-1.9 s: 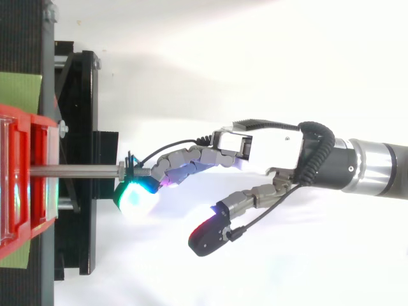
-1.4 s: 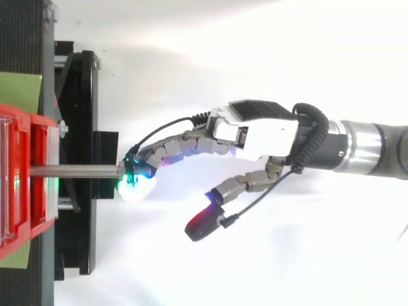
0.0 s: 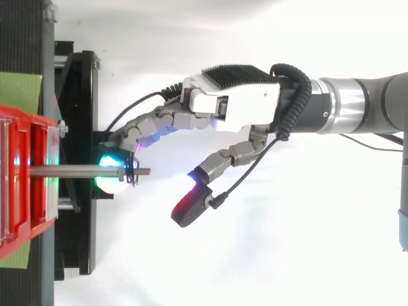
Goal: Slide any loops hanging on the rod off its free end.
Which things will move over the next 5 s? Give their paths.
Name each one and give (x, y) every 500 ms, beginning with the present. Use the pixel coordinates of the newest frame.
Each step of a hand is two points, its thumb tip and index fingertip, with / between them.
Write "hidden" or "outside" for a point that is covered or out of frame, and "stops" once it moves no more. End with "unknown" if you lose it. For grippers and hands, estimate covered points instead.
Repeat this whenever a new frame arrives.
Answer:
black square loop: (129, 168) (129, 168) (129, 168) (129, 168) (129, 168) (129, 168) (129, 168) (129, 168) (129, 168) (130, 170) (133, 178)
black square loop: (133, 169) (133, 169) (133, 169) (133, 169) (133, 169) (133, 169) (133, 169) (133, 169) (136, 170) (138, 173) (143, 183)
black square loop: (136, 171) (136, 171) (136, 171) (136, 171) (136, 171) (136, 171) (136, 171) (136, 172) (140, 173) (143, 175) (147, 185)
robot hand: (173, 219)/(110, 192) (168, 215)/(105, 189) (162, 212)/(100, 186) (157, 210)/(93, 184) (156, 214)/(92, 189) (156, 214)/(97, 190) (156, 212)/(103, 189) (157, 210)/(110, 187) (159, 209)/(121, 187) (156, 210)/(128, 193) (160, 218)/(136, 204)

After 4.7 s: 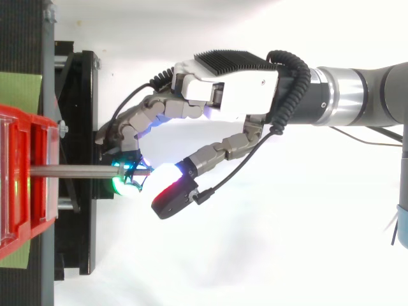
black square loop: (130, 171) (134, 183) (138, 194) (138, 192) (136, 185) (129, 192) (131, 192) (132, 192) (132, 190) (134, 189) (138, 189)
black square loop: (139, 174) (146, 189) (152, 205) (184, 196) (190, 191) (194, 176) (186, 174) (184, 173) (193, 174) (193, 157) (193, 158)
black square loop: (143, 175) (150, 191) (157, 207) (184, 198) (191, 192) (195, 177) (187, 177) (189, 178) (204, 179) (209, 155) (210, 164)
metal rod with threaded tip: (91, 171) (90, 177) (89, 183) stops
robot hand: (154, 210)/(130, 196) (164, 224)/(140, 209) (174, 238)/(150, 222) (194, 225)/(179, 207) (200, 222)/(185, 202) (206, 213)/(194, 193) (198, 218)/(188, 199) (192, 221)/(182, 200) (192, 221)/(174, 195) (187, 220)/(170, 193) (182, 222)/(171, 198)

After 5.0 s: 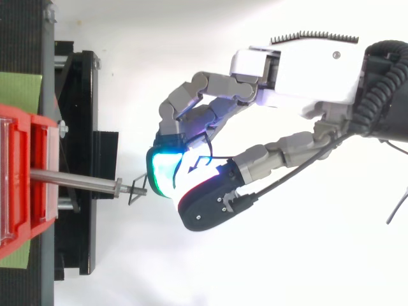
black square loop: (193, 158) (193, 161) (194, 164) (196, 167) (197, 169) (210, 182) (215, 190) (216, 194) stops
black square loop: (210, 164) (212, 164) hidden hidden hidden (184, 185) stops
robot hand: (182, 222)/(171, 198) (183, 226)/(171, 200) (182, 229)/(171, 202) (182, 232)/(171, 205) (183, 233)/(172, 205) (199, 239)/(189, 214) (205, 245)/(194, 221) (206, 249)/(196, 224) stops

